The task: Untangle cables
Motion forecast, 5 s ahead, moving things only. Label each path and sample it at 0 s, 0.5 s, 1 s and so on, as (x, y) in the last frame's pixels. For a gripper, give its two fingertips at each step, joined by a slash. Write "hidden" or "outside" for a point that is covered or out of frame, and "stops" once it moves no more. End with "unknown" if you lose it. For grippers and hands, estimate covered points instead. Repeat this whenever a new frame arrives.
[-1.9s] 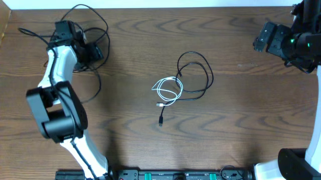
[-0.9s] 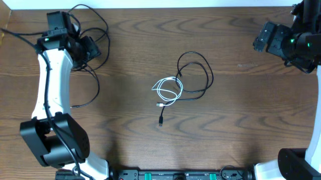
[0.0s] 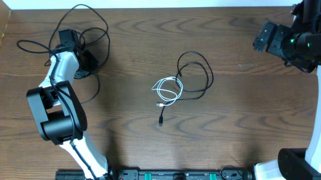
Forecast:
long black cable: (80, 51) (80, 48) (79, 40) stops
robot's left gripper: (88, 70)/(92, 66) (86, 61)/(86, 61) (67, 13)/(67, 13) (74, 40)/(80, 23) (64, 36)/(74, 17) (79, 46)/(94, 28) (111, 50)/(136, 40) (109, 73)/(134, 64) (111, 82)/(137, 73) (114, 85)/(140, 77) (115, 88)/(141, 82)

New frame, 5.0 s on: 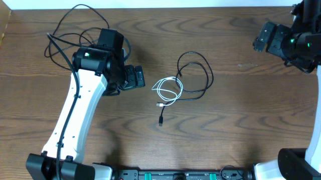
short black cable: (190, 84) (190, 84) (190, 84) (190, 84) (190, 84) (190, 84) (190, 84) (190, 84) (183, 82) (175, 81) (173, 81)
white cable: (168, 91) (168, 91) (168, 91) (168, 91) (168, 91) (168, 91) (168, 91) (168, 89) (155, 80) (143, 76) (143, 70)
robot's left gripper: (115, 88)/(141, 82) (115, 88)/(141, 82) (125, 86)/(149, 78) (149, 87)/(167, 76) (156, 96)/(167, 79) (157, 91)/(162, 82) (157, 90)/(161, 83) (158, 86)/(158, 86) (137, 63)/(138, 62) (120, 62)/(121, 61) (168, 42)/(168, 41)
robot's right gripper: (256, 41)/(287, 53) (254, 40)/(285, 53) (220, 52)/(249, 58) (214, 63)/(243, 68) stops

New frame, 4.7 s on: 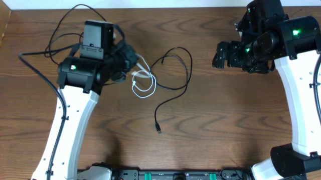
white cable: (140, 76) (144, 66) (147, 56) (151, 46) (144, 45) (139, 43) (128, 54) (118, 72) (113, 82) stops
robot's left gripper: (136, 56)/(137, 55) (179, 24)/(179, 24) outside outside outside outside (117, 22)/(117, 22) (61, 67)/(83, 47) (97, 64)/(119, 56) (121, 59)/(137, 58) (127, 62)/(140, 63)

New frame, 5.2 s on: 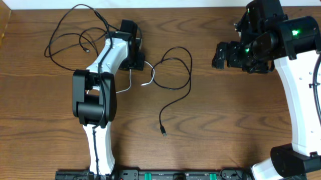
white cable: (113, 82) (113, 82) (117, 80) (126, 72) (125, 65) (97, 78) (113, 96) (120, 103) (121, 103) (120, 109) (121, 119)
robot's left gripper: (128, 66)/(140, 67) (130, 66)/(138, 67) (134, 68)/(134, 68) (124, 30)/(124, 30) (124, 24)/(125, 24) (72, 46)/(72, 45) (103, 78)/(104, 77) (117, 80)/(118, 80) (113, 78)/(114, 78) (107, 80)/(110, 79) (100, 81)/(114, 75)

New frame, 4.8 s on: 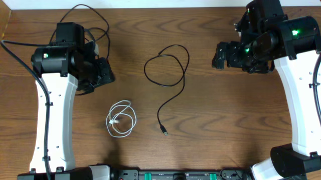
robot's left gripper: (98, 82)/(112, 77) (101, 76)/(117, 69) (94, 80)/(117, 71) (94, 84)/(118, 75) (93, 87)/(116, 76) (91, 92)/(113, 79) (91, 101)/(113, 87) (98, 113)/(119, 100) (110, 123)/(127, 112) (119, 119)/(130, 113) (115, 121)/(128, 114)

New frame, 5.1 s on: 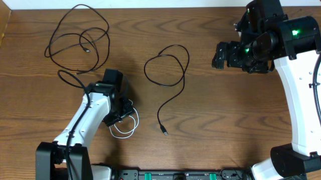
white cable: (123, 119) (122, 118) (121, 116) (114, 108) (114, 108) (114, 108) (114, 108) (112, 110) (94, 98) (85, 99) (50, 93)
robot's left gripper: (115, 120)/(128, 113) (120, 120)/(126, 117) (122, 116)/(123, 115) (111, 108)/(112, 107) (122, 109)/(132, 103) (118, 110)/(128, 105) (119, 111)/(127, 106) (123, 107)/(123, 106) (95, 87)/(95, 86) (87, 92)/(88, 91) (34, 76)/(34, 75)

